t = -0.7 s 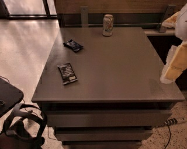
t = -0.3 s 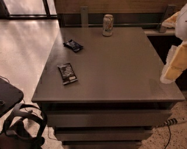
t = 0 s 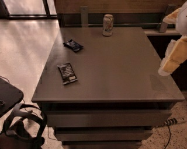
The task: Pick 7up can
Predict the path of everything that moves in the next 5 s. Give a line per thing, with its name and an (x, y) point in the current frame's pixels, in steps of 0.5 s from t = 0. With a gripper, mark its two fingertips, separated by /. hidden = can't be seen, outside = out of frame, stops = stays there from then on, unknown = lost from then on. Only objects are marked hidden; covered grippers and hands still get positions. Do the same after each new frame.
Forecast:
robot gripper: (162, 73)/(164, 20) (154, 50)/(167, 8) (144, 34)/(165, 3) (135, 25)/(161, 2) (131, 24)/(156, 3) (117, 23)/(141, 7) (110, 24)/(132, 10) (106, 25)/(127, 13) (101, 26)/(122, 15) (99, 27)/(112, 18) (100, 26)/(104, 20)

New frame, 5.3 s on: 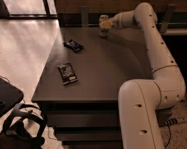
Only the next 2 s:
white 7up can: (104, 26) (103, 25) (102, 24) (105, 17) (108, 10)
robot gripper: (100, 25)/(103, 21) (100, 24)/(102, 20) (99, 24)/(101, 20) (102, 16)/(104, 12) (104, 8)/(106, 4)

